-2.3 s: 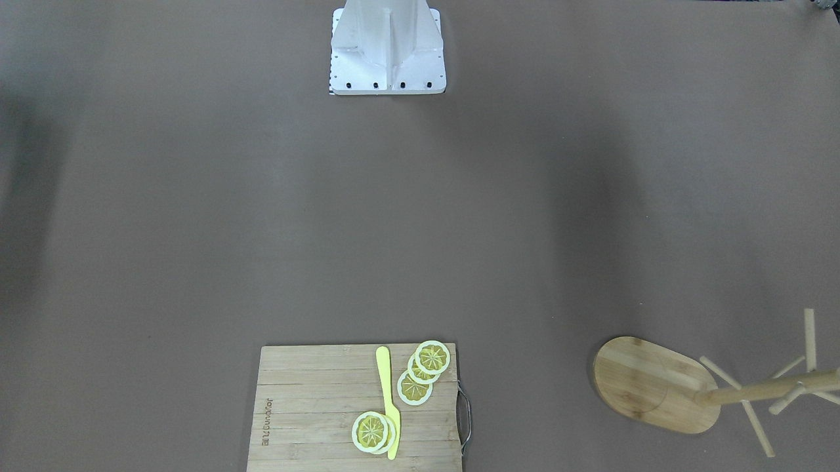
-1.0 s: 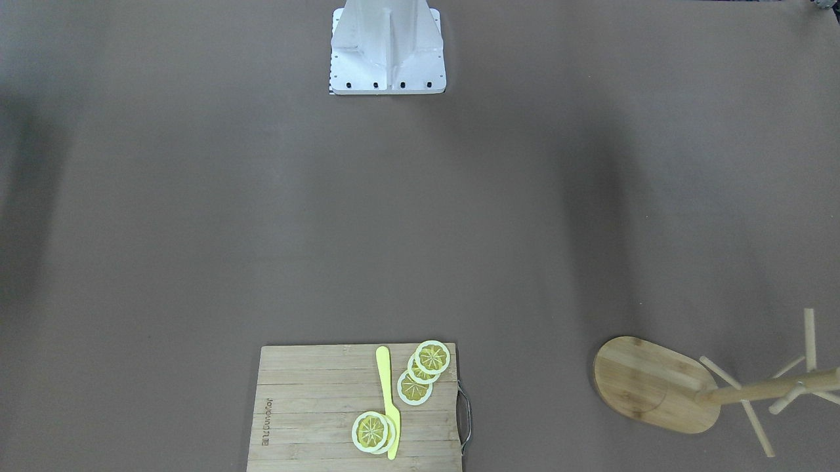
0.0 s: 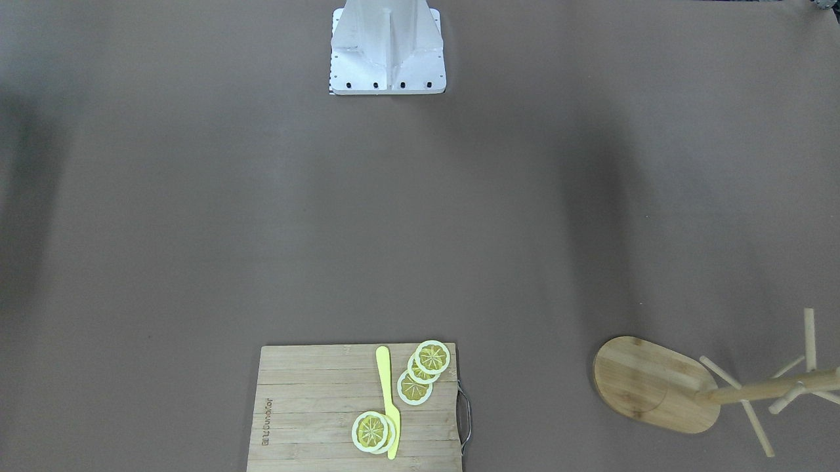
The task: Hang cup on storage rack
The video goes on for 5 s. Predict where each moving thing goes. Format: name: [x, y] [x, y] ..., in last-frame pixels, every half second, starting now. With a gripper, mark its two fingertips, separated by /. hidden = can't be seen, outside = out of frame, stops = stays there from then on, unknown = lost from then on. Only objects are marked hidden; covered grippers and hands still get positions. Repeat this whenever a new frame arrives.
robot's right gripper: outside outside outside outside outside outside outside outside outside [75, 278]/[73, 277] [238, 238]/[235, 237]

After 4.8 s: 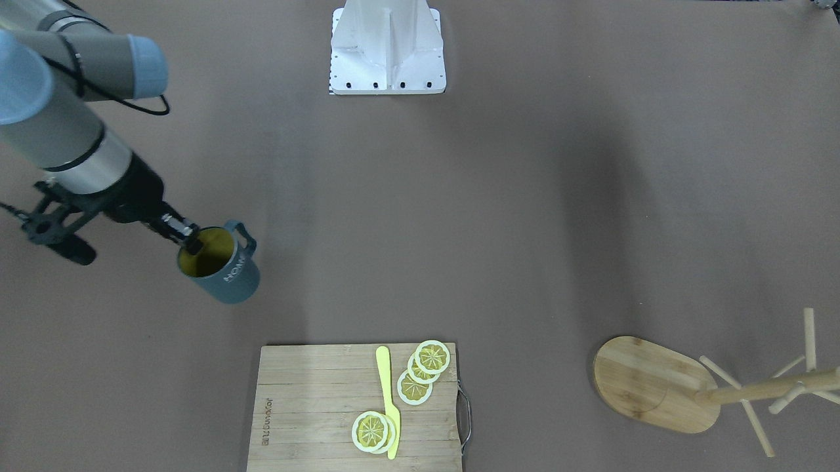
blue mug with yellow interior: [219, 264] [309, 230] [358, 218] [377, 221] [392, 223] stops
robot's left gripper: outside outside outside outside outside outside outside outside/[805, 191] [751, 206]/[696, 173] [592, 224]/[542, 190] [488, 212]/[446, 185]
robot's right gripper: [189, 252]/[187, 251] [300, 212]/[298, 211] [352, 198]/[350, 197] [375, 202]/[373, 200] [376, 206]/[375, 204] [382, 205]/[379, 203] [394, 215]/[367, 188] [324, 237]/[292, 205] [243, 260]/[206, 231] [190, 274]/[148, 249] [173, 285]/[129, 261]

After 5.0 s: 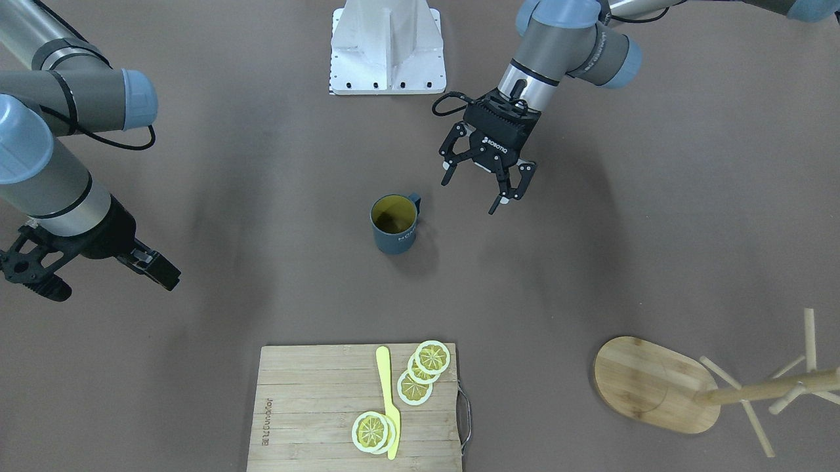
blue mug with yellow interior: [395, 224] [395, 224] [395, 224] [395, 224] [395, 224] [399, 227] [422, 243] [445, 260] [470, 277] [543, 332] [618, 375]
robot's left gripper: [490, 213]/[447, 186] [458, 203]/[419, 180] [441, 203]/[405, 180] [423, 205]/[388, 182] [418, 212]/[390, 193] [421, 219]/[396, 204] [412, 216]/[404, 211] [413, 214]/[403, 208] [477, 255]/[466, 250] [545, 303]/[535, 302] [597, 342]/[595, 343]
robot's right gripper: [174, 285]/[130, 261] [157, 294]/[112, 270] [157, 294]/[112, 271] [159, 295]/[113, 272] [162, 295]/[116, 273] [163, 295]/[118, 273] [166, 295]/[120, 272] [171, 293]/[125, 271] [178, 292]/[132, 271] [183, 289]/[136, 268] [192, 284]/[144, 264]

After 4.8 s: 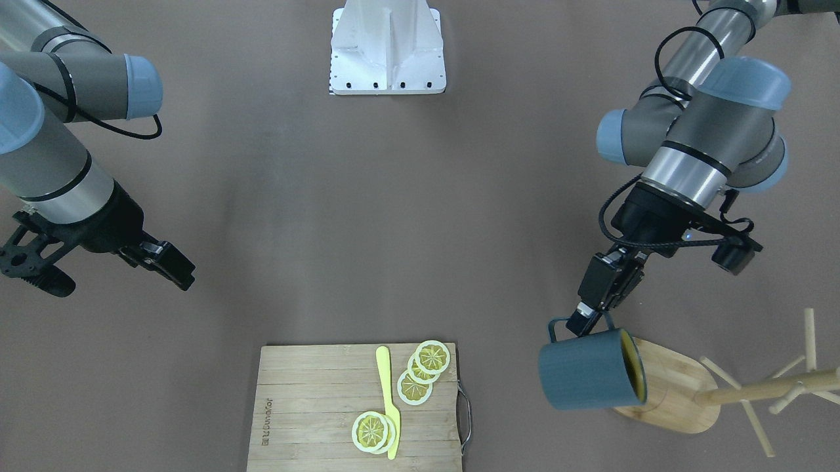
blue mug with yellow interior: [592, 368] [669, 389] [745, 409] [745, 399] [744, 393] [742, 397] [741, 400] [744, 397] [749, 390] [754, 388] [760, 400]
robot's left gripper: [577, 330]/[571, 331] [645, 358]/[649, 359] [703, 369]/[714, 370] [711, 365]/[725, 365] [706, 353]/[721, 353] [704, 359]/[718, 359] [705, 368]/[719, 369] [708, 365]/[723, 366] [717, 356]/[732, 357] [724, 353]/[739, 354] [730, 352]/[746, 354]
robot's right gripper: [188, 285]/[141, 265] [196, 282]/[149, 262] [198, 280]/[151, 261] [199, 280]/[151, 260] [201, 278]/[153, 259] stops

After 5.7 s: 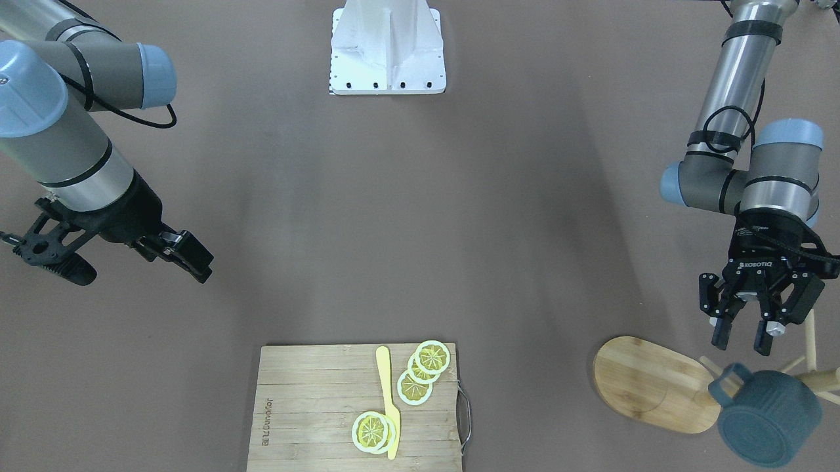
robot's left gripper: [723, 350]/[754, 354] [708, 338]/[779, 346] [743, 309]/[825, 313] [839, 276]/outside outside outside outside outside outside outside outside
robot's right gripper: [206, 278]/[157, 259] [208, 277]/[160, 259] [212, 276]/[163, 258] [209, 277]/[161, 259] [164, 285]/[112, 269] [82, 290]/[25, 277] [3, 280]/outside outside outside outside outside

